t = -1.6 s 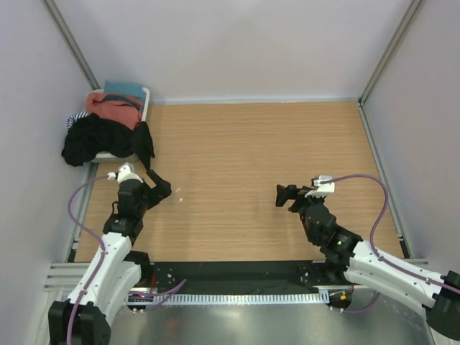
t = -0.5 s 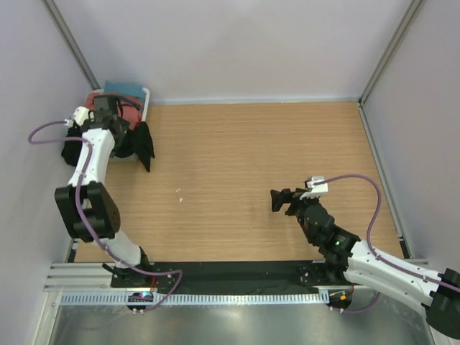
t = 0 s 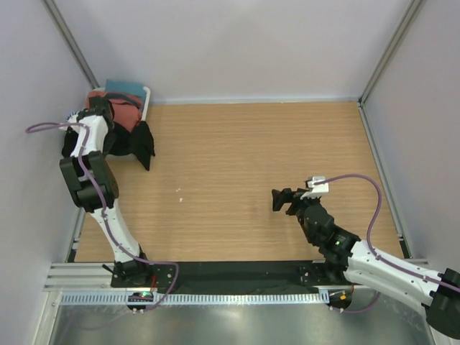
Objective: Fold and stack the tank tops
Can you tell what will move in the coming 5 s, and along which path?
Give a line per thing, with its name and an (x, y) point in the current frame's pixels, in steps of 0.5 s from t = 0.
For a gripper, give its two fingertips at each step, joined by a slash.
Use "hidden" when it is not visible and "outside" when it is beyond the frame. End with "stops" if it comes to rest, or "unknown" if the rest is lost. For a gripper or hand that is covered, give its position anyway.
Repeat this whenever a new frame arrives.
black tank top: (108, 139) (110, 137) (123, 141) (124, 141) (124, 140) (124, 139) (127, 141) (144, 150) (188, 160) (239, 169) (229, 174)
robot's left gripper: (105, 155)/(106, 152) (92, 127)/(93, 125) (111, 155)/(112, 153) (109, 163)/(114, 145) (99, 149)/(106, 127) (96, 137)/(97, 134) (102, 133)/(102, 133) (142, 147)/(142, 146) (179, 132)/(179, 131) (230, 121)/(232, 121) (184, 140)/(199, 127)

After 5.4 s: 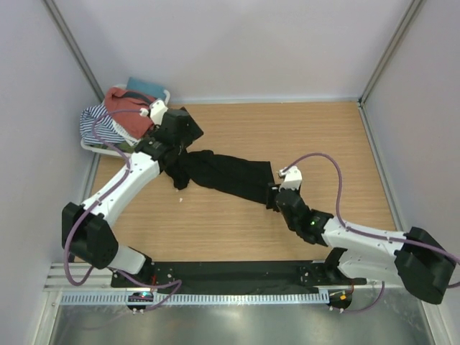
black tank top: (221, 173) (221, 173) (221, 173) (238, 172) (255, 181) (259, 186) (259, 187) (260, 188) (262, 189) (260, 184) (261, 152)
robot's left gripper: (178, 143)/(197, 129) (175, 168)/(195, 158) (174, 169)/(194, 160) (180, 168)/(201, 162) (190, 163)/(212, 162) (226, 174)/(245, 183) (239, 162)/(257, 173) (240, 159)/(255, 171) (243, 162)/(255, 174) (240, 158)/(241, 158) (219, 124)/(220, 124)
robot's right gripper: (268, 192)/(283, 190) (265, 185)/(278, 184) (272, 185)/(273, 185) (274, 167)/(274, 167) (286, 141)/(286, 141) (294, 148)/(294, 148) (300, 153)/(300, 153) (311, 162)/(311, 162) (312, 160)/(312, 160) (314, 157)/(314, 157) (299, 117)/(299, 117)

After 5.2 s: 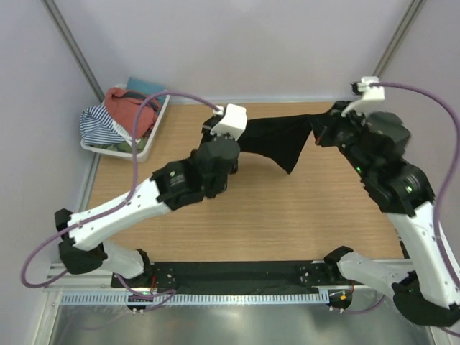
black tank top: (262, 139) (264, 196) (239, 189) (243, 183) (243, 184) (243, 184) (243, 184) (243, 184) (243, 184) (243, 182) (247, 165)
robot's left gripper: (216, 131)/(217, 131) (223, 162)/(223, 163) (219, 153)/(219, 153) (225, 154)/(234, 155) (208, 151)/(225, 151) (214, 158)/(224, 155) (223, 164)/(229, 161) (220, 169)/(228, 166) (221, 168)/(225, 166) (223, 168)/(224, 168) (206, 137)/(206, 137)
robot's right gripper: (311, 115)/(311, 115) (342, 141)/(342, 141) (293, 136)/(293, 136) (294, 132)/(294, 132) (296, 132)/(296, 132) (297, 138)/(297, 138) (297, 138)/(297, 138) (297, 137)/(297, 137) (296, 137)/(296, 137) (295, 137)/(295, 137) (301, 122)/(301, 122)

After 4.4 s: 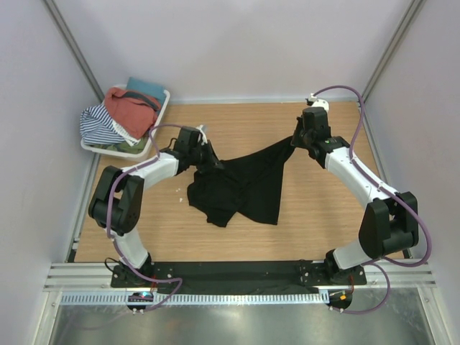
black tank top: (243, 184) (247, 167) (241, 153) (233, 169) (244, 201) (248, 190) (252, 180) stops
robot's left gripper: (223, 168)/(224, 167) (210, 144)/(210, 144) (168, 115)/(168, 115) (126, 138)/(127, 138) (187, 145)/(187, 145) (203, 133)/(205, 132) (188, 120)/(208, 110) (170, 166)/(192, 157) (178, 159)/(191, 153) (179, 153)/(180, 153) (172, 149)/(180, 146)
robot's right gripper: (296, 137)/(296, 137) (300, 128)/(300, 128) (322, 97)/(322, 97) (360, 134)/(360, 134) (302, 142)/(302, 142) (304, 127)/(304, 127) (309, 112)/(322, 119) (321, 162)/(330, 169) (321, 203)/(327, 209) (321, 208)/(326, 213) (321, 210)/(326, 215)

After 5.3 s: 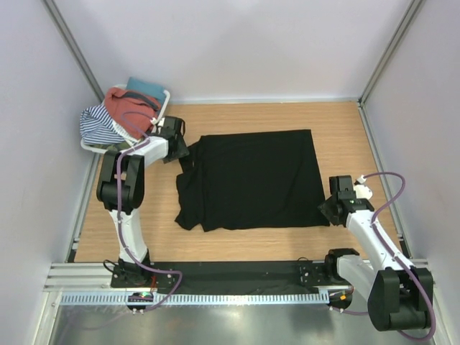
black tank top: (252, 180) (252, 180) (251, 180) (247, 179) (246, 178) stops
robot's left gripper: (172, 159)/(183, 155) (178, 156)/(186, 152) (180, 154)/(180, 154) (178, 141)/(178, 141) (177, 145)/(177, 145) (174, 144)/(174, 144) (174, 144)/(175, 144) (173, 143)/(174, 143) (165, 146)/(180, 141) (169, 154)/(188, 149) (163, 201)/(179, 194)
robot's right gripper: (323, 210)/(328, 216) (324, 212)/(329, 217) (324, 212)/(329, 218) (322, 214)/(326, 220) (319, 213)/(326, 221) (315, 217)/(320, 223) (316, 218)/(316, 219) (324, 220)/(324, 220) (319, 215)/(327, 224) (314, 174)/(323, 180) (313, 138)/(322, 143)

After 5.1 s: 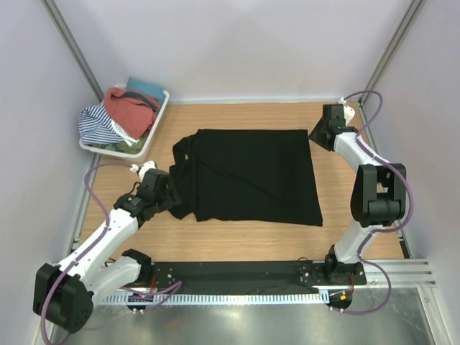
robot's left gripper: (162, 204)/(178, 197) (168, 214)/(178, 209) (171, 209)/(171, 209) (159, 209)/(159, 209) (150, 205)/(150, 204) (152, 201)/(152, 201) (153, 199)/(154, 199) (157, 199)/(161, 196) (150, 186)/(168, 172) (168, 156)/(182, 146) (178, 151)/(187, 146)
robot's right gripper: (313, 138)/(321, 144) (308, 144)/(317, 150) (306, 145)/(316, 151) (306, 146)/(315, 151) (306, 136)/(314, 142) (303, 132)/(311, 136) (306, 131)/(306, 131) (311, 125)/(311, 125) (306, 120)/(321, 126) (286, 137)/(294, 139) (258, 189)/(259, 189)

